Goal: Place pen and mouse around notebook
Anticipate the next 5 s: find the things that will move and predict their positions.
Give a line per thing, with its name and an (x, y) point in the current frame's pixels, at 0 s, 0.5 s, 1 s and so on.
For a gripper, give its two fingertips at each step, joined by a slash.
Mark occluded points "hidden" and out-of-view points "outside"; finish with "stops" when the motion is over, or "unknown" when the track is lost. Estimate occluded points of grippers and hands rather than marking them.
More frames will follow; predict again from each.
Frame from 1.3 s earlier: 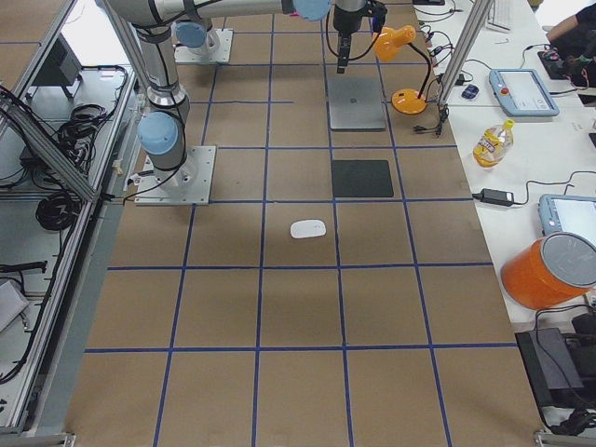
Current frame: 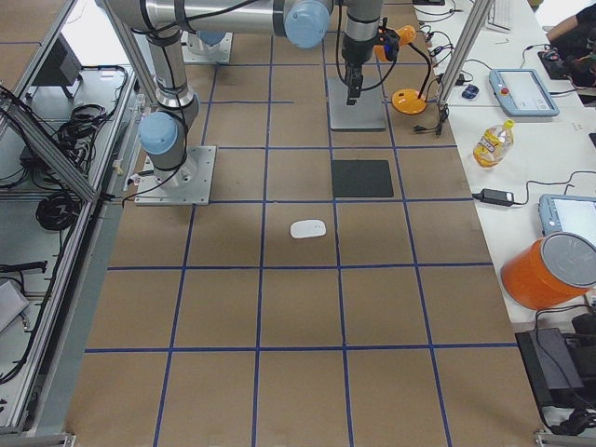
white computer mouse: (308, 229) (308, 229) (308, 229) (308, 229) (308, 229) (314, 225) (328, 216) (341, 206) (350, 196) (358, 184) (365, 174)
pink pen: hidden hidden hidden (302, 14) (301, 11) (300, 19) (298, 41) (297, 63) hidden hidden hidden
left gripper: outside outside outside (305, 17)/(305, 11) (305, 14)/(305, 9) (303, 21)/(304, 17) (300, 40)/(303, 39) (297, 59)/(302, 61) (297, 72)/(302, 74) (297, 83)/(304, 84) (298, 91)/(305, 92)
right gripper: (351, 104)/(351, 97) (344, 149)/(343, 139) (336, 193)/(335, 182) (329, 236)/(327, 223) (324, 240)/(323, 225) (327, 238)/(326, 222) (339, 227)/(338, 212) (351, 217)/(351, 203) (360, 205)/(360, 192) (368, 193)/(367, 181) (375, 181)/(374, 169)

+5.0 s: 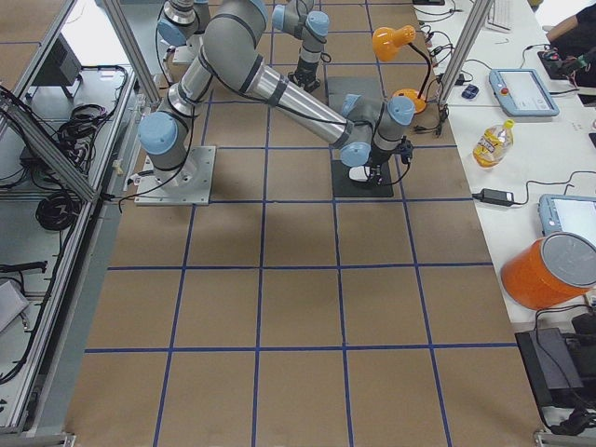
left gripper: (298, 93)/(304, 94) (302, 67)/(311, 68) (306, 41)/(318, 41) (308, 23)/(322, 23) outside outside outside outside outside outside outside
right gripper: (375, 183)/(374, 170) (371, 159)/(371, 148) (366, 136)/(367, 126) (358, 113)/(359, 104) (343, 91)/(343, 83) (335, 77)/(335, 70) (336, 71)/(336, 65) (337, 69)/(337, 62) stops

